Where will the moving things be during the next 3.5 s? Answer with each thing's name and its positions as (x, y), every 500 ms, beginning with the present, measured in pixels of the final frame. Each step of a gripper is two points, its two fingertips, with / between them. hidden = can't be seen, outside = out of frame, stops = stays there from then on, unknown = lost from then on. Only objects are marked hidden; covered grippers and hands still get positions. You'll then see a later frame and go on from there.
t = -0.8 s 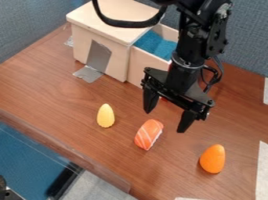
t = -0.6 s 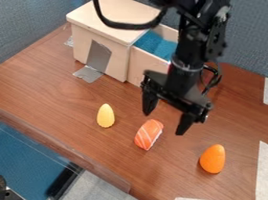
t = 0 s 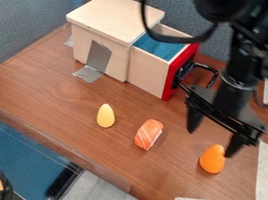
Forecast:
orange egg-shaped toy: (212, 159) (212, 159) (213, 158) (198, 125) (174, 71) (150, 16) (130, 10) (119, 13)
black robot gripper: (190, 132)/(227, 157) (197, 147)/(229, 170) (197, 154)/(222, 174) (183, 126)/(205, 141) (160, 75)/(183, 84) (137, 23)/(160, 26) (117, 17)/(139, 20) (107, 18)/(130, 22)

